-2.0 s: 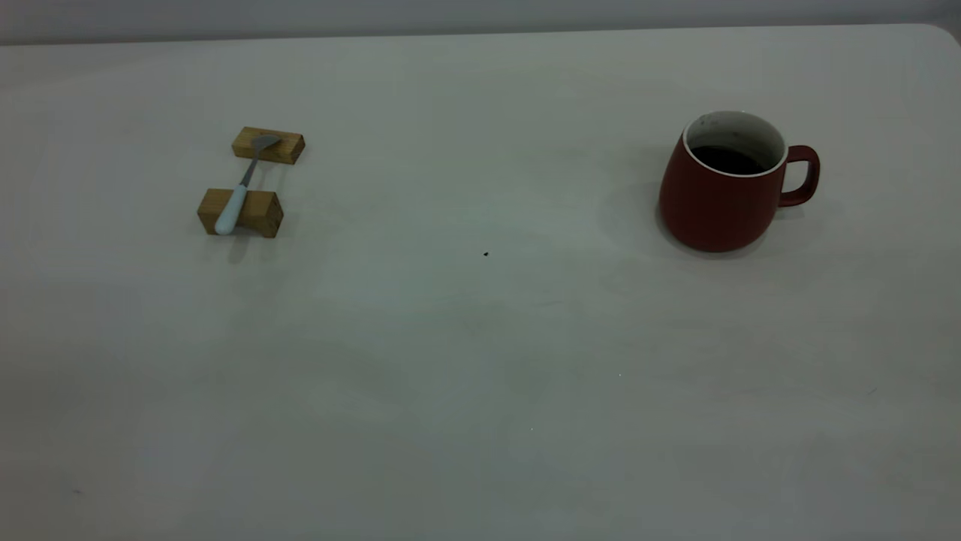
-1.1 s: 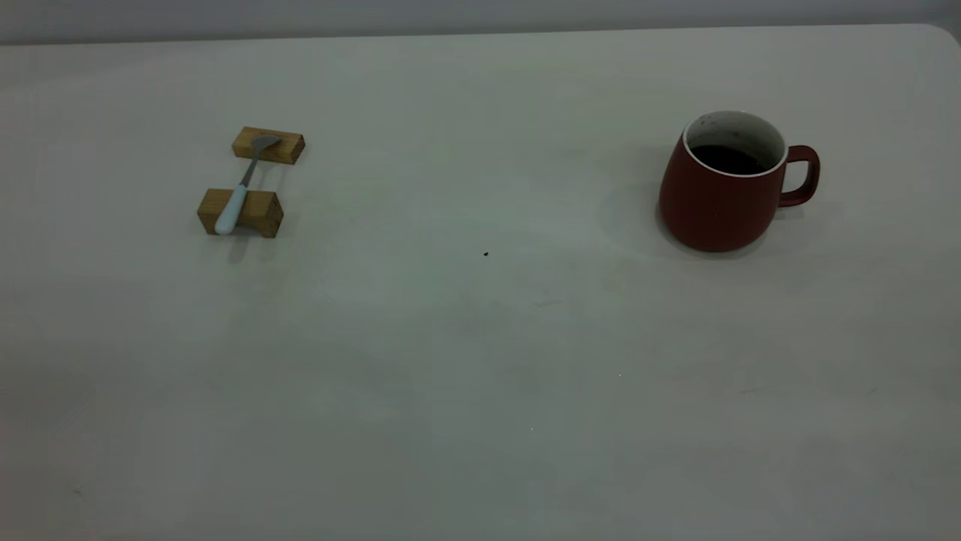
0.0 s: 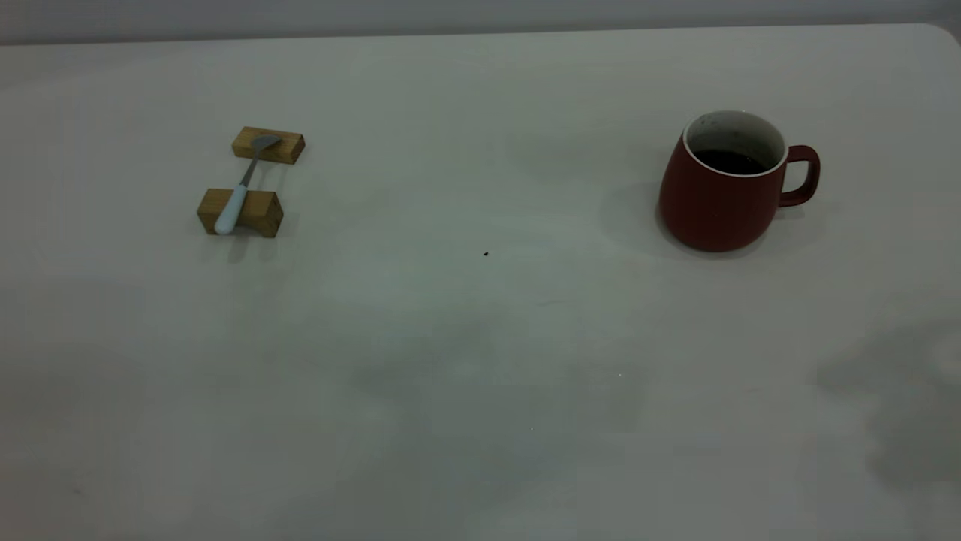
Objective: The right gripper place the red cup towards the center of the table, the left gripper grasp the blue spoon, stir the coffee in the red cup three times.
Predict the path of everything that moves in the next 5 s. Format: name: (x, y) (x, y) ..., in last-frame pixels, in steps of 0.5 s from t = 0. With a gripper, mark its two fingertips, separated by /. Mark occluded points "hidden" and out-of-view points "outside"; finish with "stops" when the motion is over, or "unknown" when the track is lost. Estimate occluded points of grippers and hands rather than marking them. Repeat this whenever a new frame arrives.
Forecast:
red cup with coffee: (728, 182) (728, 182) (728, 182) (728, 182) (712, 178) (641, 181) (565, 185) (527, 186) stops
robot's right gripper: outside (948, 94)/outside (863, 150)/(861, 90) (812, 182)/(806, 127) (777, 189)/(775, 153) (705, 195)/(703, 164) (604, 210)/(605, 172) (573, 217)/(584, 176) (620, 14)/outside outside outside

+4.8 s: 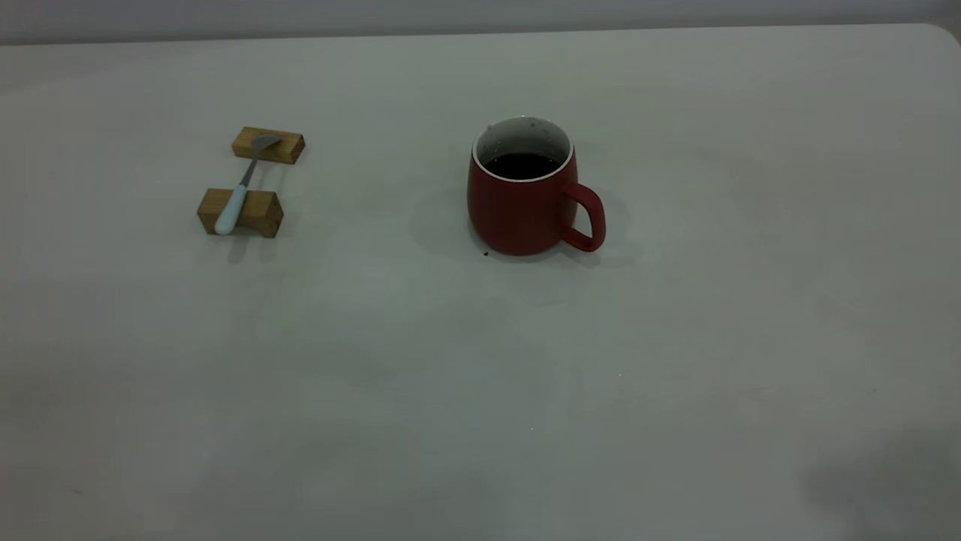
blue-handled spoon: (245, 185) (245, 185) (245, 185) (245, 185) (245, 185) (245, 185) (245, 185) (245, 185) (244, 185) (273, 166) (386, 101)
robot's left gripper: outside outside outside outside outside outside (80, 111)/(163, 111) (175, 186)/(244, 184) (207, 231)/(257, 230) (228, 185)/(245, 183) outside

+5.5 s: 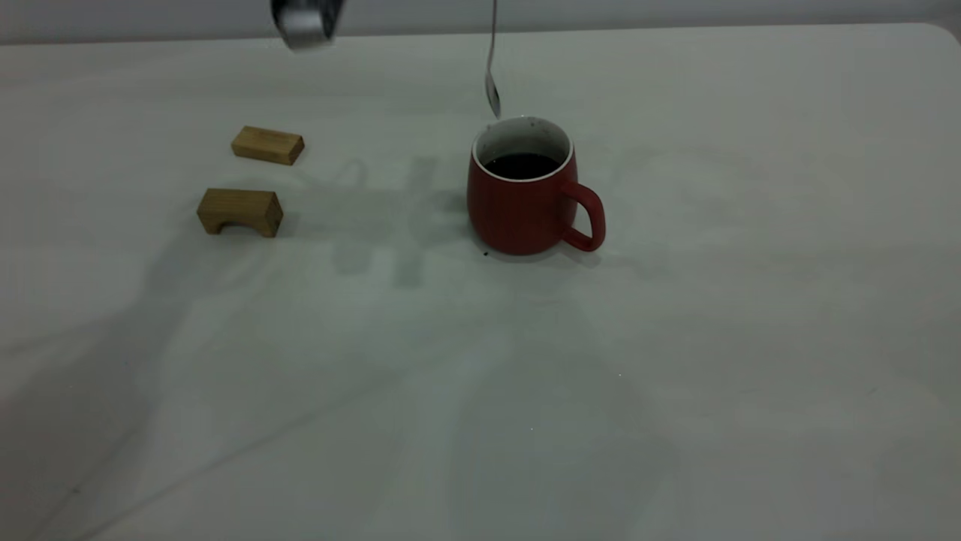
blue-handled spoon: (494, 38) (511, 109) (510, 124) (513, 137) (530, 143) (531, 134) (526, 141) (521, 148) (530, 151) (547, 151) (557, 152)
robot's left gripper: outside (535, 46)/(533, 36) (545, 75)/(543, 67) (540, 72)/(538, 60) (553, 102)/(551, 92) (565, 80)/(562, 71) (541, 88)/(539, 75) (562, 96)/(562, 83) (550, 118)/(553, 86) (506, 93)/(534, 51) outside

